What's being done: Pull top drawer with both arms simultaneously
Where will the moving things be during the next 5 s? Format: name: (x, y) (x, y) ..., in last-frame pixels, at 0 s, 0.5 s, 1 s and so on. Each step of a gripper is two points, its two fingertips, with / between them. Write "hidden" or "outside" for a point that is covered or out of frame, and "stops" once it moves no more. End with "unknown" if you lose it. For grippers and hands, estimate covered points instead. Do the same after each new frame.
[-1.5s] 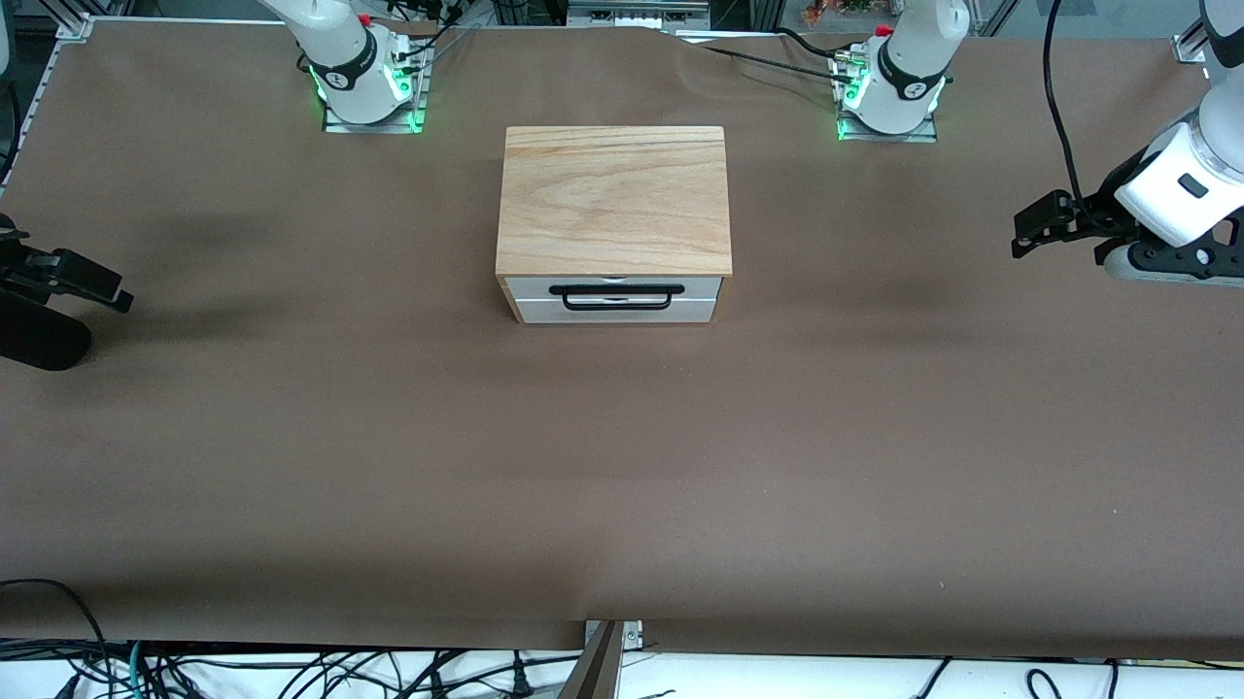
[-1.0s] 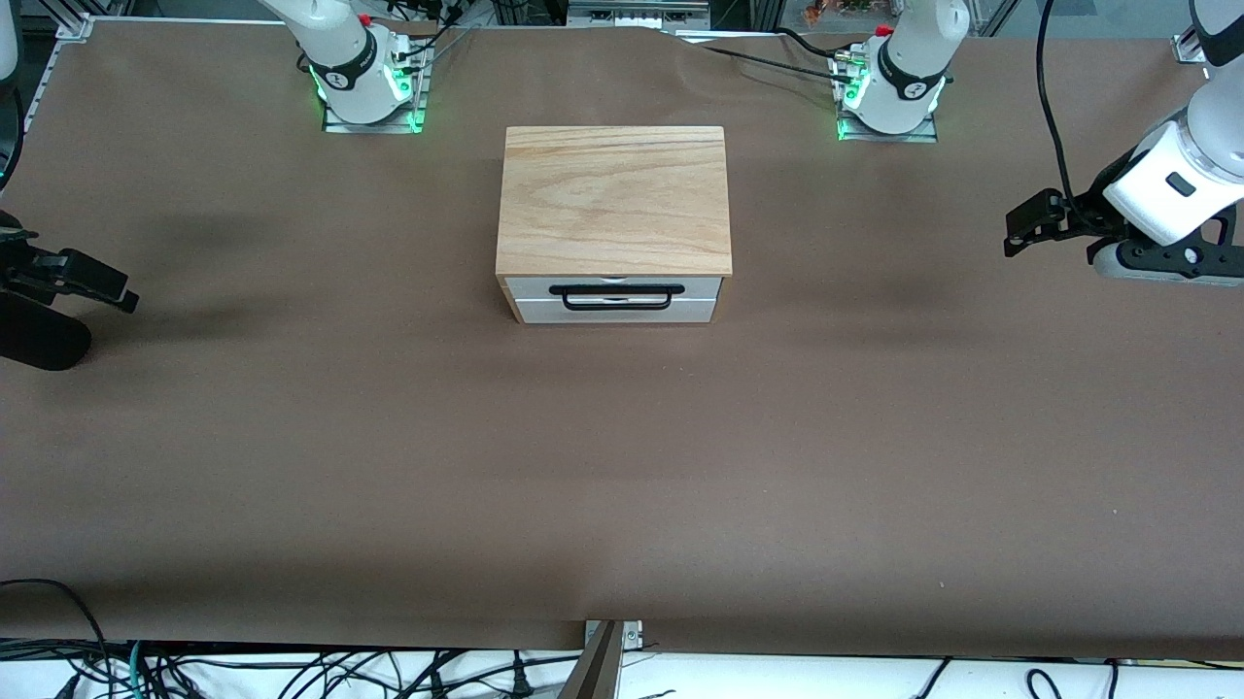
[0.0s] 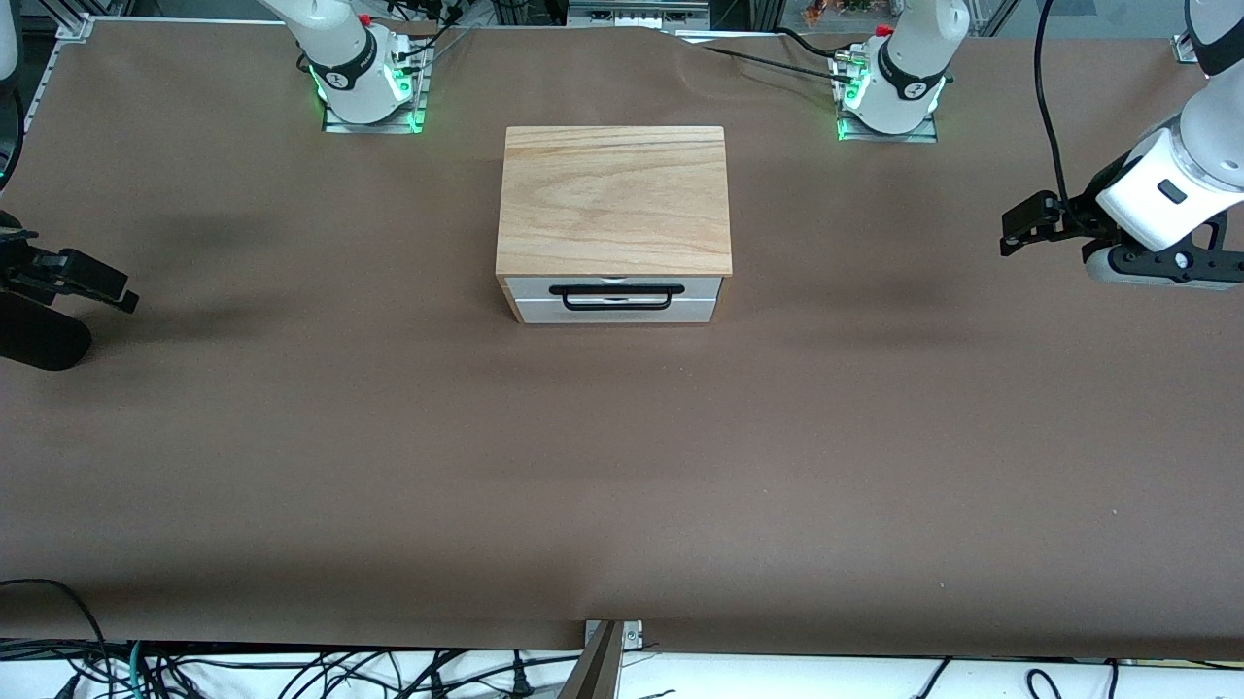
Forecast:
robot's left gripper: (1004, 248)/(1079, 254) (1002, 248)/(1076, 254) (1000, 248)/(1074, 254) (943, 251)/(1005, 267) (849, 265)/(886, 286) (767, 313)/(784, 333) (686, 302)/(688, 325) (661, 292)/(661, 314) (651, 299)/(651, 305) stops
robot's right gripper: (56, 298)/(130, 305) (59, 299)/(133, 305) (59, 299)/(133, 305) (91, 309)/(162, 314) (236, 335)/(285, 336) (325, 335)/(331, 332) (406, 323)/(398, 309) (492, 321)/(482, 300) (533, 317)/(523, 292) (564, 304)/(557, 279) (572, 304)/(567, 286)

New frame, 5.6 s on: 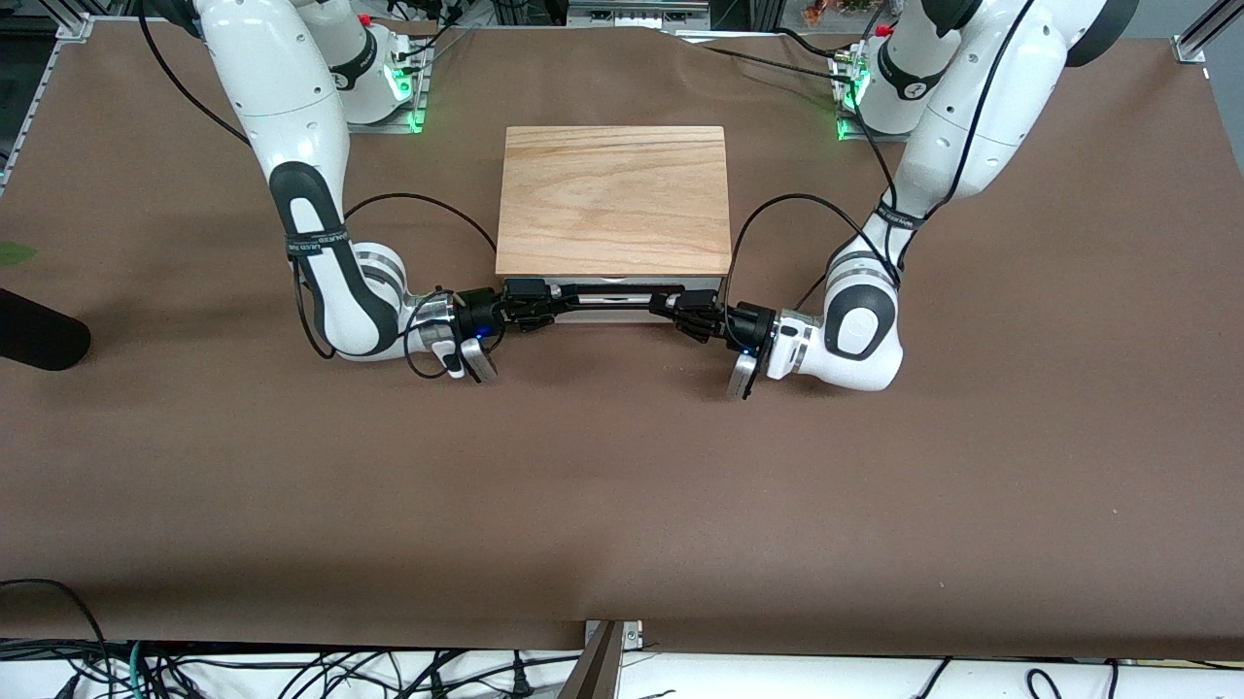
white-front wooden drawer with black handle: (614, 225) (614, 225) (614, 225) (614, 228) (614, 231) (613, 242) (612, 257) (608, 267) stops
robot's left gripper: (651, 300)/(651, 305) (651, 300)/(651, 305) (651, 300)/(651, 305) (651, 300)/(651, 305) (650, 305)/(651, 309) (649, 323)/(649, 327) (648, 339)/(649, 342) (646, 346)/(647, 349) (646, 346)/(647, 349) (646, 346)/(647, 349) (652, 344)/(656, 358)
robot's right gripper: (582, 300)/(579, 288) (579, 302)/(576, 290) (580, 299)/(578, 292) (579, 297)/(578, 292) (579, 303)/(578, 298) (577, 319)/(576, 315) (576, 336)/(575, 332) (574, 344)/(572, 340) (575, 345)/(573, 342) stops

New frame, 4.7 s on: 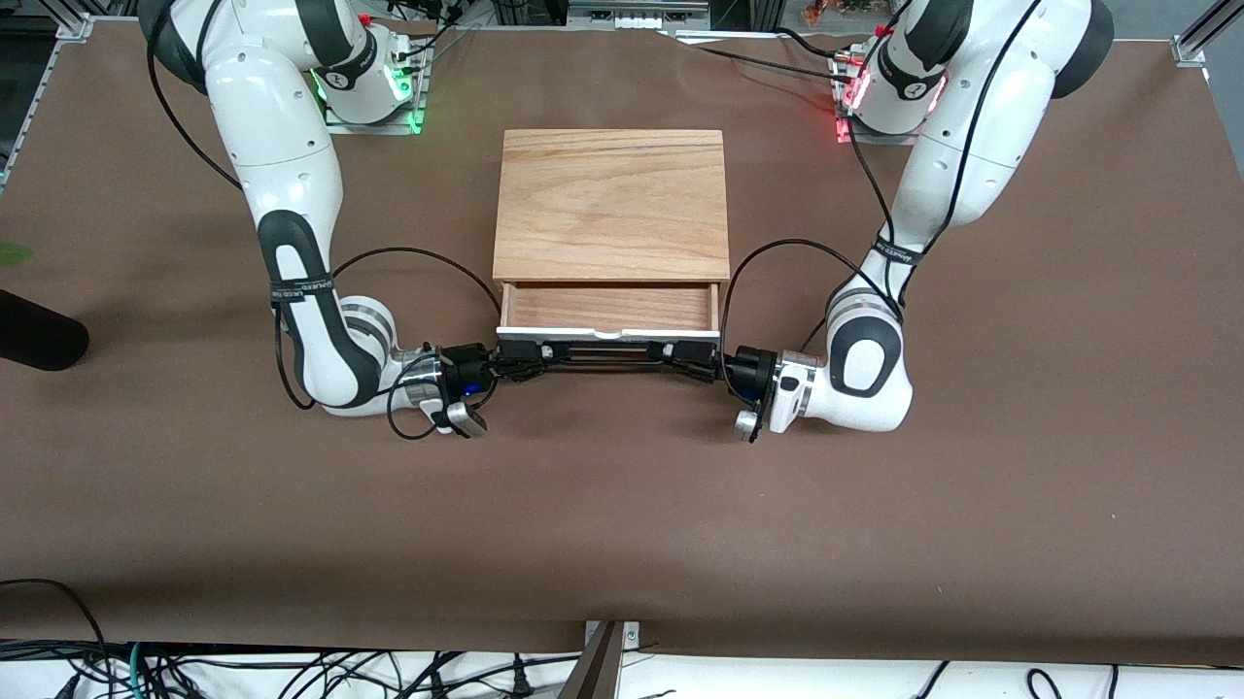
robot's right gripper: (573, 352)/(572, 348) (573, 354)/(572, 350) (573, 355)/(572, 351) (573, 355)/(572, 351) (569, 362)/(563, 346) (567, 363)/(560, 345) (527, 421)/(526, 406) (531, 421)/(531, 406) (526, 427)/(529, 412) (517, 430)/(523, 415) (515, 434)/(526, 416)

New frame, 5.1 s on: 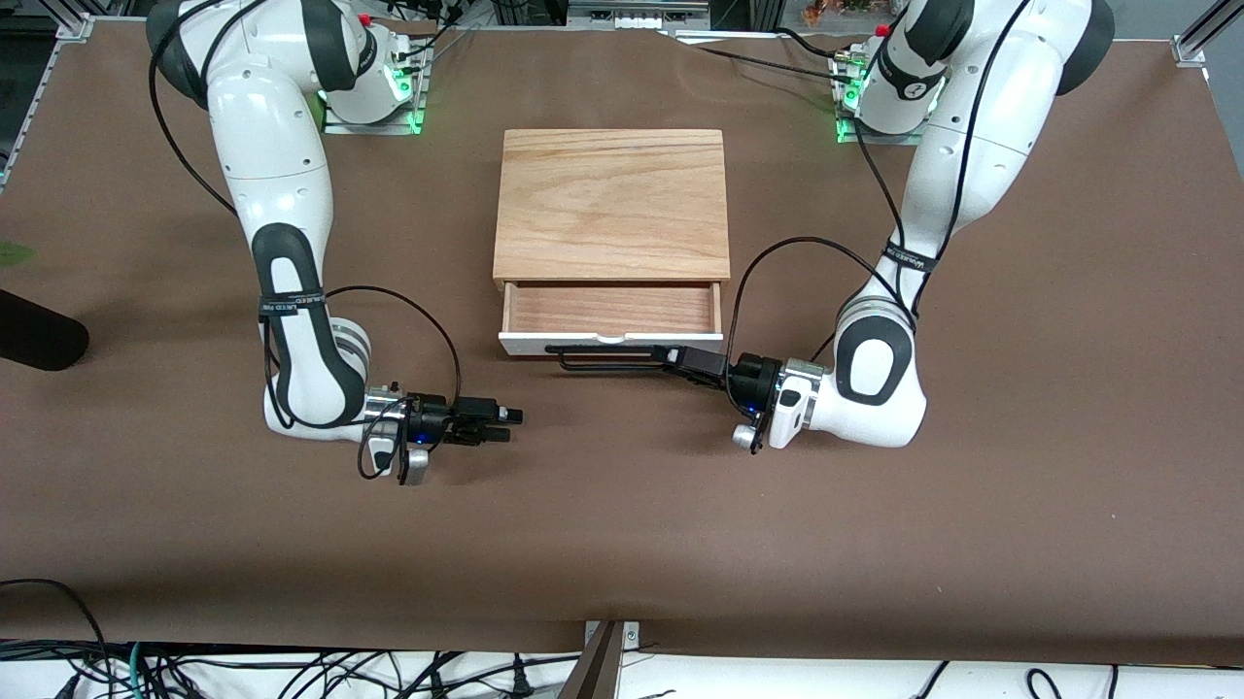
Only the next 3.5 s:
robot's left gripper: (652, 352)/(663, 363) (656, 355)/(667, 366) (674, 362)/(688, 377) (737, 391)/(762, 416) (832, 394)/(878, 431) (919, 324)/(984, 364) (1019, 303)/(1093, 327) (1009, 272)/(1086, 291)
robot's right gripper: (512, 435)/(524, 417) (488, 444)/(512, 424) (463, 449)/(494, 432) (441, 445)/(471, 430) (422, 453)/(454, 445) (362, 434)/(414, 435) (178, 385)/(241, 390) (72, 288)/(143, 297)

